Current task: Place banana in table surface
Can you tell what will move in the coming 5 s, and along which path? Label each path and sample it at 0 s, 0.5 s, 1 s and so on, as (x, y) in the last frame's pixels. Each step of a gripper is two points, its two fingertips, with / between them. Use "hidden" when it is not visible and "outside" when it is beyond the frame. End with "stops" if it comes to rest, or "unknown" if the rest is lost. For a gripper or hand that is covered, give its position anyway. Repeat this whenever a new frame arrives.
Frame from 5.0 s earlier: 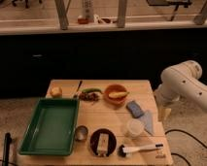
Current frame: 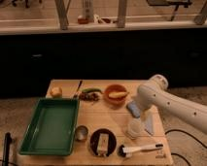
robot's right gripper: (142, 120)/(133, 100) (142, 120)/(132, 100) (141, 119)/(131, 99) (138, 116)/(128, 96) (133, 113)/(123, 93) (130, 108)/(121, 89) (127, 105)/(120, 86) (126, 104)/(121, 85) (124, 101)/(119, 83) (122, 101)/(118, 82) (120, 100)/(116, 82)

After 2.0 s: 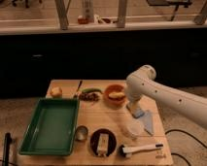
robot's right gripper: (133, 113)/(123, 93) (130, 108)/(121, 89) (127, 105)/(120, 86) (126, 104)/(121, 85) (124, 101)/(119, 83) (122, 101)/(118, 82) (120, 100)/(116, 82) (119, 99)/(115, 81) (118, 99)/(114, 81) (117, 101)/(113, 83) (115, 100)/(113, 89)

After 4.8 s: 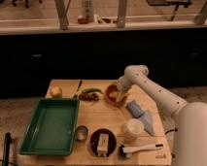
yellow banana: (119, 95) (118, 95) (118, 95) (118, 96) (118, 96) (117, 97) (117, 97) (117, 99) (117, 102) (117, 104) (117, 107)
robot's right gripper: (116, 101)/(112, 86) (114, 97)/(113, 92) (114, 95)/(114, 94) (114, 94)/(114, 93) (114, 91)/(113, 90) (115, 92)/(114, 91) (113, 97)/(113, 95) (116, 105)/(112, 97) (115, 106)/(114, 103) (114, 110)/(113, 108) (114, 113)/(113, 110)

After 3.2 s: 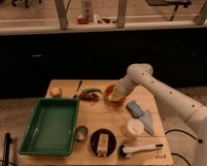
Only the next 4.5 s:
yellow banana: (117, 97) (117, 100) (117, 103) (117, 105) (117, 108) (117, 111) (117, 113) (117, 116) (117, 119) (116, 121)
robot's right gripper: (114, 100)/(112, 96) (114, 106)/(111, 99) (114, 108)/(113, 106) (114, 111)/(113, 109) (115, 114)/(113, 111) (115, 115)/(113, 113) (115, 117)/(112, 113) (116, 120)/(111, 112) (116, 121)/(111, 113) (118, 126)/(107, 108)

